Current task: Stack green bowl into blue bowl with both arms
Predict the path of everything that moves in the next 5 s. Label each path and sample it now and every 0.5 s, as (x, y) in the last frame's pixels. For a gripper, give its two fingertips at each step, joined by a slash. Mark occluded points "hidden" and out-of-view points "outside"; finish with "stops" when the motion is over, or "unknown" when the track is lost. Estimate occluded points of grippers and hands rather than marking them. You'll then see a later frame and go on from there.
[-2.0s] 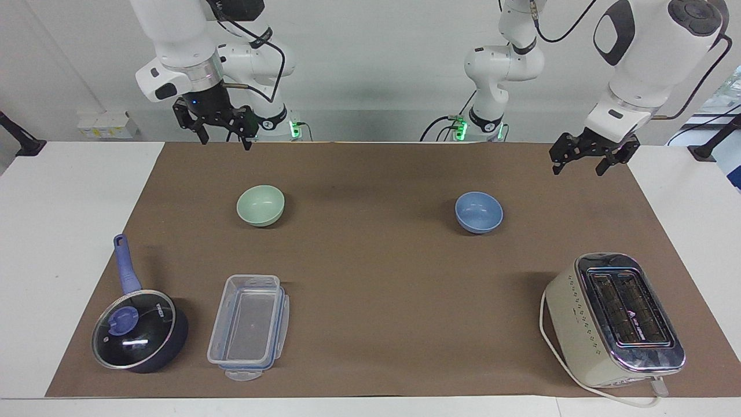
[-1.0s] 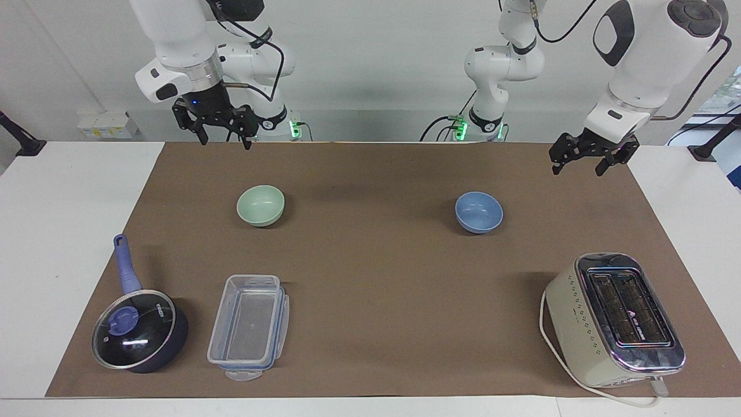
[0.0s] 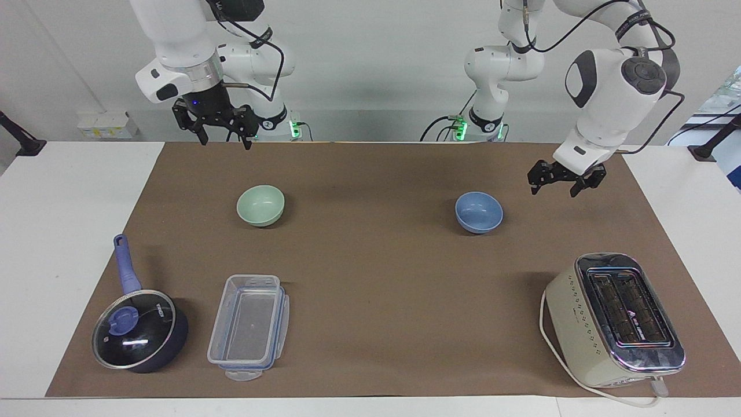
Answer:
blue bowl: (478, 212) (478, 212) (478, 212) (478, 212) (466, 208) (464, 206) (446, 200) (391, 191) (384, 190) stops
robot's left gripper: (526, 194)/(561, 196) (501, 197)/(533, 200) (487, 202)/(517, 204) (481, 206)/(509, 207) (487, 209)/(491, 209) (490, 208)/(491, 208) (465, 201)/(466, 201) (415, 195)/(417, 195) (404, 192)/(406, 192) (401, 195)/(421, 195) (430, 201)/(459, 199)

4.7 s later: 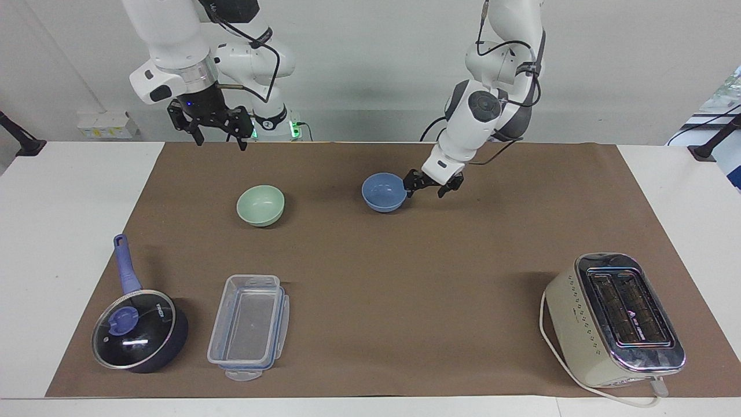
green bowl: (261, 205) (261, 205) (261, 205) (261, 205) (261, 205) (261, 205) (264, 206) (281, 198) (320, 183) (361, 176) (380, 178)
robot's left gripper: (408, 197)/(436, 197) (458, 200)/(490, 198) (499, 199)/(533, 197) (542, 185)/(579, 185) (554, 175)/(592, 175) (553, 171)/(592, 171) (555, 164)/(594, 165) stops
robot's right gripper: (202, 142)/(243, 147) (196, 149)/(238, 151) (204, 187)/(241, 189) (214, 211)/(246, 209) (222, 216)/(252, 212) (228, 218)/(254, 213) (243, 216)/(252, 213) (250, 208)/(252, 208) (299, 190)/(300, 190) (345, 180)/(346, 180) (358, 185)/(360, 185)

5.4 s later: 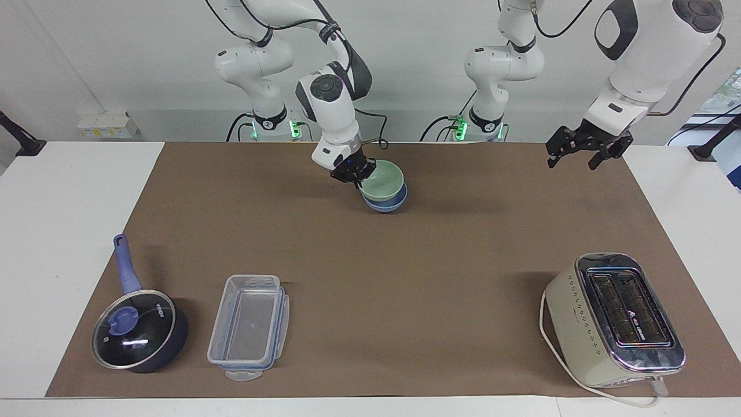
robot's right gripper: (359, 187)/(360, 187) (364, 187)/(365, 187) (364, 190)/(365, 190) (364, 192)/(365, 191) (365, 193)/(366, 193) (360, 195)/(372, 191) (354, 188)/(375, 182) (289, 174)/(323, 169) (221, 148)/(261, 149) (197, 128)/(240, 132) (194, 134)/(236, 139)

